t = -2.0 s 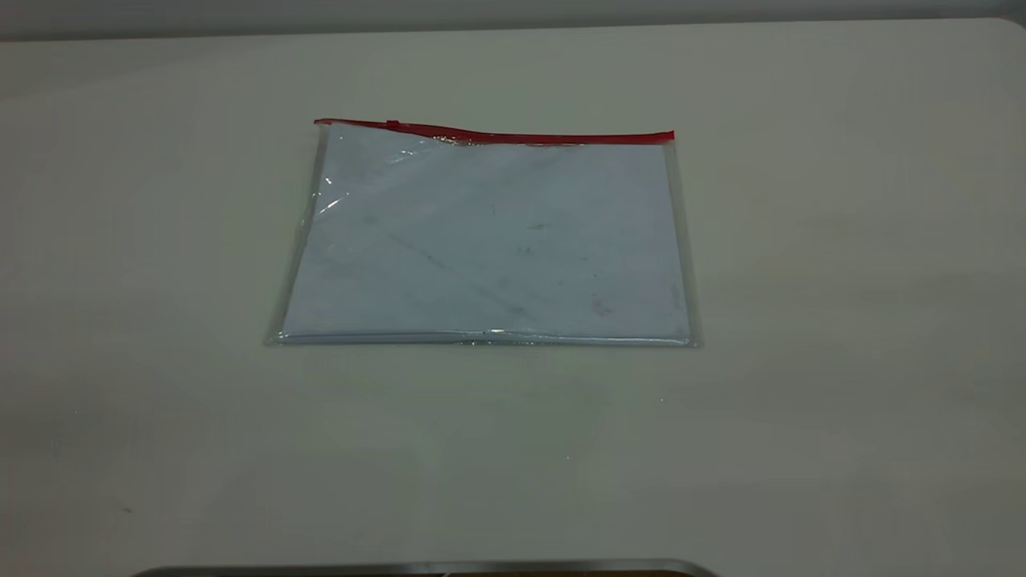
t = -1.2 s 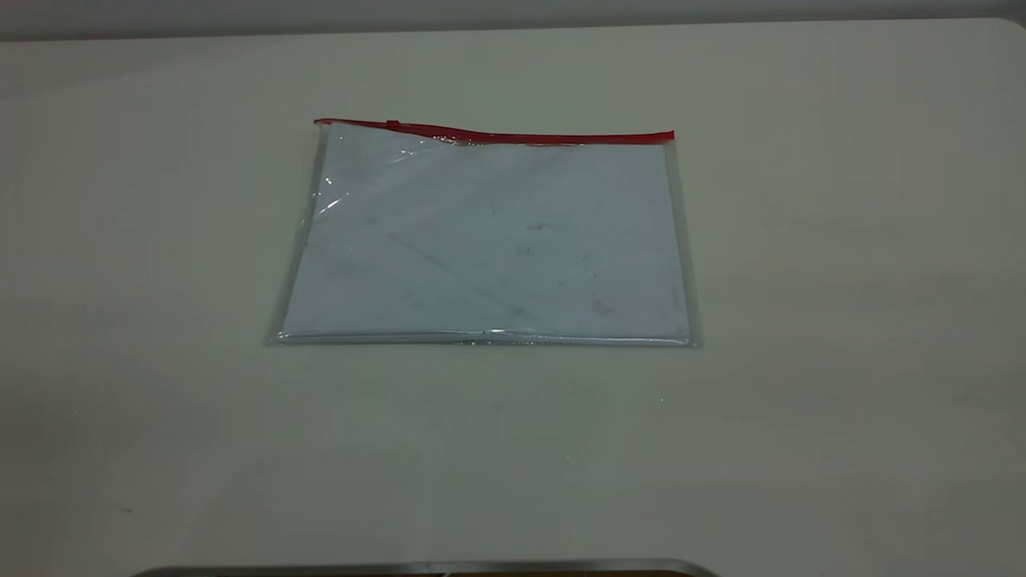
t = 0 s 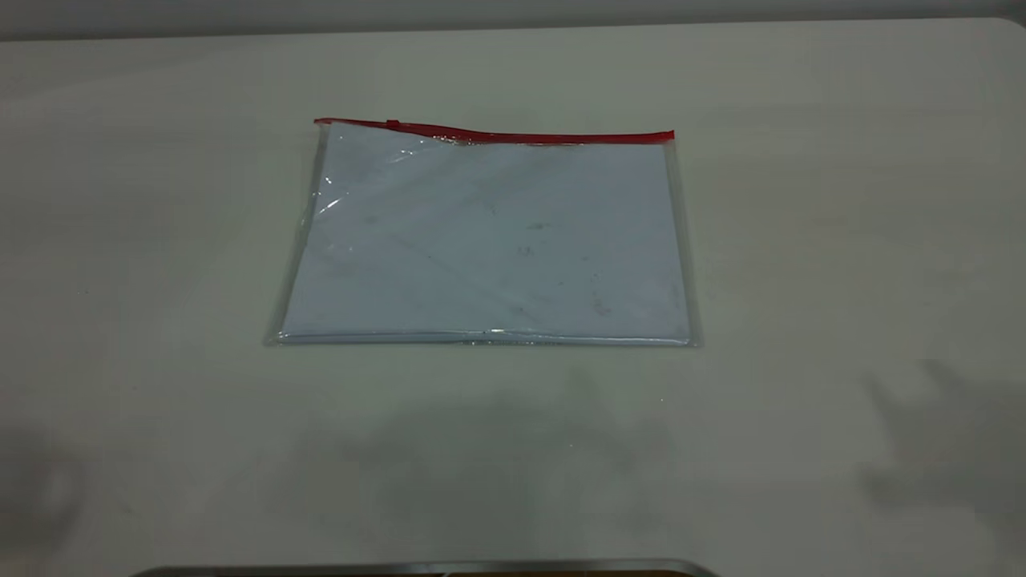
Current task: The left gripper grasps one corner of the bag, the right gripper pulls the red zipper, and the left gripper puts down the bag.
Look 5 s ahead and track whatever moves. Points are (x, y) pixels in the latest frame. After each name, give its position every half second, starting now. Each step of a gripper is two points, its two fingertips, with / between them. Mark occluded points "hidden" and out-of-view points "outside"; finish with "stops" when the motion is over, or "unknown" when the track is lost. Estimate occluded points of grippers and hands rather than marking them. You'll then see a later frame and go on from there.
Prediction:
clear plastic document bag with red zipper: (491, 237) (491, 237) (491, 237) (491, 237) (491, 236) (491, 233) (488, 223) (472, 197) (493, 202) (505, 208) (499, 197)
robot's left gripper: outside outside/(2, 19) (141, 57)/(197, 56) (262, 120)/(307, 113) (324, 160)/(362, 153) (369, 147)/(382, 144) (385, 95)/(387, 96) (379, 31)/(379, 34) (441, 66)/(441, 69) (450, 57)/(450, 61) (448, 39)/(448, 43)
robot's right gripper: outside outside outside outside outside outside outside outside outside outside (474, 13)/(498, 5)

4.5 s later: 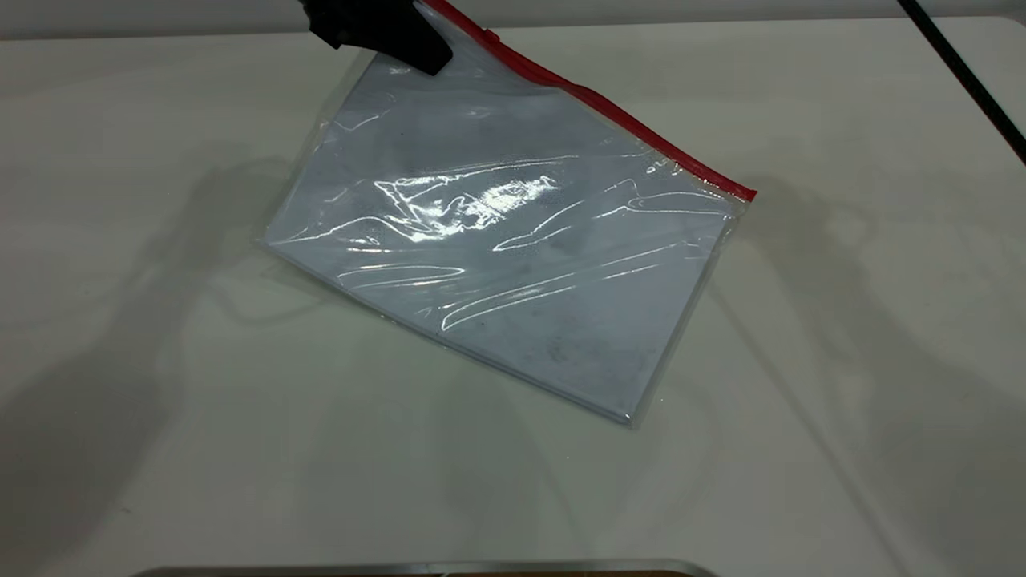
clear plastic document bag with red zipper: (505, 208) (499, 197) (499, 197) (497, 197) (468, 178) (393, 117) (376, 98) (384, 113) (426, 186) (477, 277) (484, 293)
robot's left gripper: (450, 59)/(450, 62) (448, 39)/(448, 43) (447, 39)/(448, 43) (443, 39)/(444, 42) (426, 0)/(427, 3) outside outside outside (441, 53)/(443, 53) outside outside
robot's right gripper: outside (474, 12)/(498, 4) (470, 31)/(493, 28) (478, 28)/(480, 27) (487, 33)/(489, 32) (530, 75)/(532, 74) (625, 177)/(627, 175) (604, 107)/(623, 102) outside outside outside

